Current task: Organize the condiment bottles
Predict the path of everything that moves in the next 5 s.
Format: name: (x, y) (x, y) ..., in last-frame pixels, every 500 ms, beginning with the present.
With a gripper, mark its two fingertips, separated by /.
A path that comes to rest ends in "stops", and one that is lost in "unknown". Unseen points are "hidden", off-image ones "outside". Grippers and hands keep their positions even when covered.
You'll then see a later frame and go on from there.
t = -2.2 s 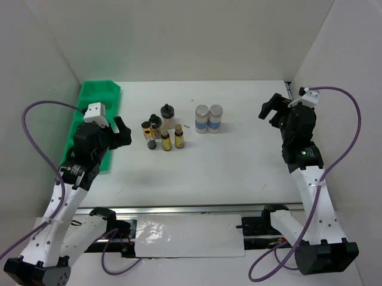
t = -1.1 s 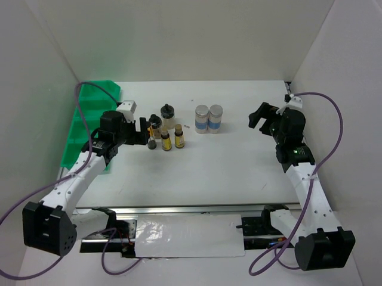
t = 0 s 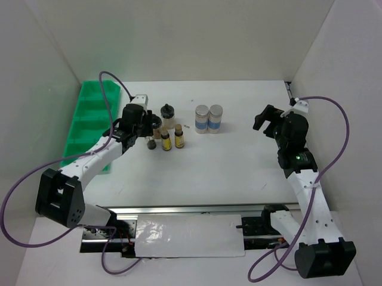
glass oil bottle with gold and black cap: (149, 135) (129, 113) (109, 79) (102, 76) (100, 80) stops
robot's left gripper: (142, 127)/(152, 127) (111, 104)/(123, 102) (98, 72)/(108, 69) (91, 69)/(101, 65) (90, 75)/(100, 71) (93, 81)/(102, 77) (90, 81)/(106, 75) (86, 61)/(106, 54) (139, 105)/(157, 108) (145, 115)/(160, 118) (150, 117)/(156, 118)
robot's right gripper: (257, 116)/(277, 123) (253, 118)/(273, 125) (248, 116)/(268, 123) (247, 115)/(265, 122) (241, 120)/(259, 127) (237, 120)/(255, 127) (237, 120)/(255, 126) (243, 110)/(262, 116) (244, 112)/(263, 117) (244, 115)/(264, 121) (245, 118)/(264, 124)

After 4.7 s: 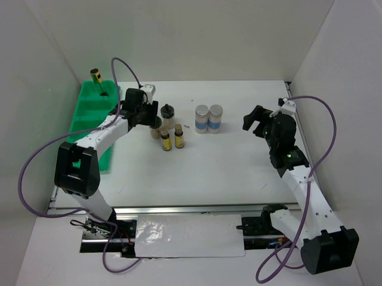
black-lidded jar of brown spice: (156, 126) (154, 125) (131, 109) (91, 99) (87, 104) (86, 106) stops
black-lidded jar of white powder: (168, 117) (168, 117) (168, 117) (168, 117) (168, 117) (168, 117) (168, 117) (168, 117) (168, 117) (168, 117) (160, 113)
robot's left gripper: (147, 119)/(158, 121) (150, 116)/(156, 117) (127, 103)/(133, 103) (82, 93)/(88, 91) (78, 99)/(84, 96) (78, 104)/(84, 101) (74, 104)/(90, 96) (149, 87)/(166, 90) (160, 103)/(177, 107) (160, 112)/(175, 115) (155, 111)/(169, 113)
robot's right gripper: (245, 117)/(265, 123) (244, 119)/(264, 125) (244, 119)/(263, 125) (241, 122)/(260, 128) (237, 125)/(256, 131) (235, 125)/(254, 132) (237, 120)/(256, 127) (245, 119)/(264, 126) (249, 122)/(269, 130) (249, 125)/(269, 132) (249, 126)/(268, 133)

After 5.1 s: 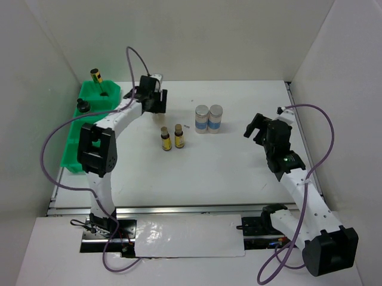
black-lidded jar of white powder: (158, 111) (113, 103) (99, 109) (98, 102) (97, 104) (99, 108) (98, 108) hidden (98, 108) stops
small yellow-label bottle: (166, 139) (166, 139) (166, 139) (166, 139) (166, 139) (166, 139) (166, 139) (166, 139) (166, 139) (164, 138) (136, 127)
robot's left gripper: (150, 108)/(163, 109) (102, 97)/(117, 94) (89, 107)/(104, 103) (89, 100)/(103, 96) (88, 103)/(102, 99) (91, 110)/(106, 106) (83, 97)/(102, 91) (139, 104)/(155, 113) (158, 119)/(169, 131) (163, 131)/(169, 136) (137, 122)/(145, 125)
robot's right gripper: (248, 126)/(268, 133) (246, 127)/(265, 134) (243, 127)/(262, 133) (242, 127)/(261, 134) (241, 128)/(260, 135) (241, 126)/(260, 133) (242, 122)/(261, 129) (243, 122)/(263, 128) (245, 122)/(265, 128) (247, 123)/(268, 128) (246, 125)/(266, 131)

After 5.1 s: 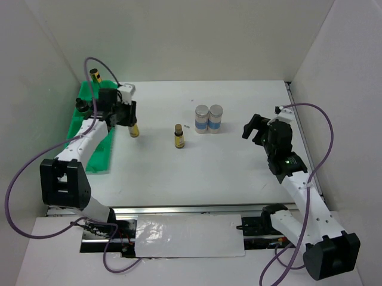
small yellow-label bottle: (133, 126) (99, 118) (80, 128) (77, 129) (75, 129) (75, 129) (75, 129) (75, 129) (75, 129) hidden (75, 129)
small yellow-label bottle: (179, 136) (179, 136) (179, 136) (179, 136) (179, 136) (179, 136) (179, 136) (179, 136) (169, 131) (112, 119) (87, 124)
robot's left gripper: (128, 118)/(137, 120) (81, 114)/(90, 111) (72, 125)/(80, 121) (70, 128)/(78, 124) (66, 130)/(81, 121) (60, 88)/(82, 81) (159, 114)/(174, 124) (169, 123)/(184, 133) (172, 125)/(178, 129) (96, 102)/(105, 100) (77, 121)/(85, 118)

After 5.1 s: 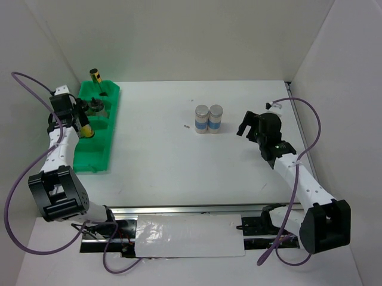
blue-label shaker with silver lid: (202, 119) (202, 119) (202, 119) (202, 119) (202, 119) (202, 119) (198, 118) (176, 119) (118, 121) (79, 148) (73, 152)
robot's left gripper: (76, 122)/(84, 118) (78, 126)/(86, 123) (76, 128)/(90, 122) (70, 96)/(90, 91) (171, 94)/(182, 107) (199, 105)/(208, 117) (199, 107)/(207, 117) (173, 111)/(183, 117) (99, 107)/(115, 105) (62, 142)/(76, 131) (57, 152)/(68, 141)
robot's right gripper: (240, 126)/(259, 132) (239, 126)/(258, 133) (238, 126)/(257, 132) (241, 121)/(260, 128) (246, 119)/(266, 125) (249, 120)/(270, 127) (249, 121)/(270, 128) (249, 122)/(269, 129) (242, 125)/(262, 131) stops

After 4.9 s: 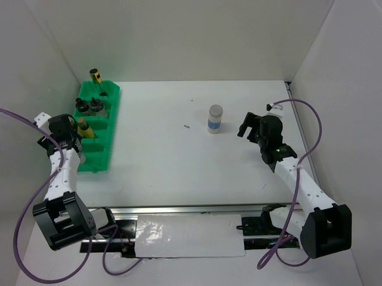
blue-label shaker with silver lid: (215, 119) (215, 119) (215, 119) (215, 119) (215, 119) (216, 117) (200, 112) (143, 108) (91, 145) (87, 151) (89, 152)
robot's left gripper: (58, 151)/(69, 139) (57, 155)/(68, 143) (50, 149)/(64, 133) (121, 71)/(141, 80) (204, 104)/(213, 116) (214, 105)/(223, 117) (211, 108)/(219, 115) (129, 88)/(145, 88) (70, 147)/(83, 136) (66, 150)/(76, 138) (70, 154)/(78, 142)
robot's right gripper: (241, 127)/(260, 132) (242, 129)/(261, 135) (243, 128)/(263, 135) (249, 121)/(268, 129) (257, 112)/(277, 122) (258, 116)/(278, 126) (259, 116)/(279, 126) (256, 119)/(276, 129) (254, 120)/(273, 129) (252, 121)/(271, 130) (251, 122)/(270, 132)

